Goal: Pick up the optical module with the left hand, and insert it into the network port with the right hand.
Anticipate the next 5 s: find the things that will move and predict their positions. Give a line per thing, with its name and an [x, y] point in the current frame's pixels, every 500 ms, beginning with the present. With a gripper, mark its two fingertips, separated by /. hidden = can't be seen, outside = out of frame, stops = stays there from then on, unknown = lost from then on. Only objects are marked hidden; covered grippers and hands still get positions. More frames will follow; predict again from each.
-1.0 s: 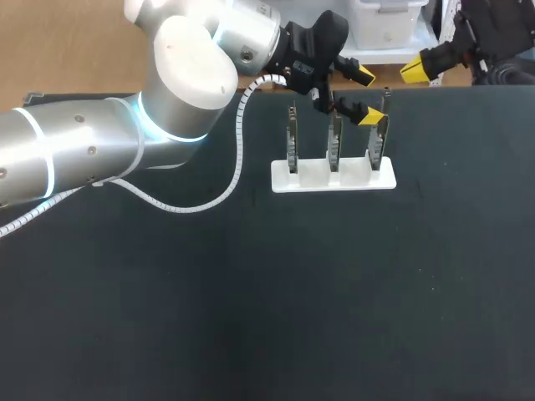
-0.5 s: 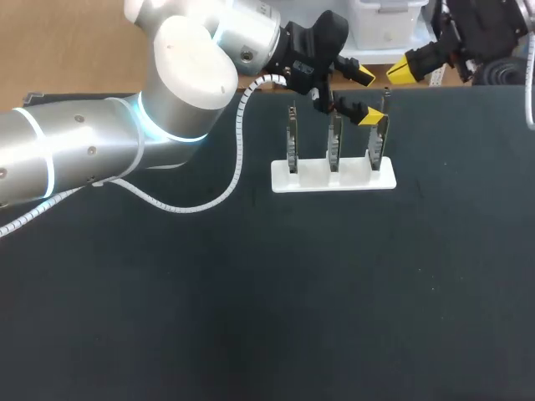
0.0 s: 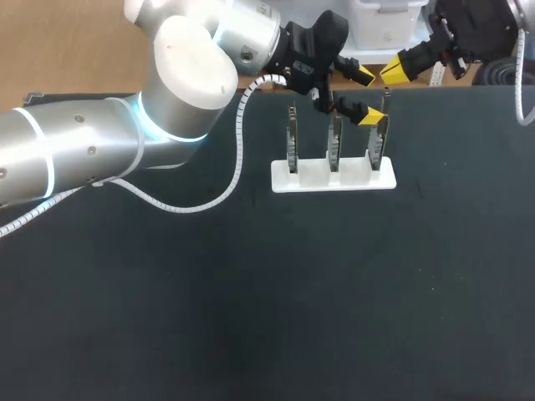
small metal optical module: [385, 100] [385, 102] [384, 107] [384, 110] [384, 111] [384, 111] [383, 112] stops
robot's right gripper: [383, 78]/[383, 77] [383, 83]/[383, 83] [382, 90]/[382, 90] [383, 94]/[383, 94] [384, 96]/[384, 96] [383, 96]/[383, 96] [382, 98]/[382, 98] [382, 101]/[382, 101] [381, 102]/[381, 102] [381, 104]/[381, 104] [381, 97]/[381, 97]

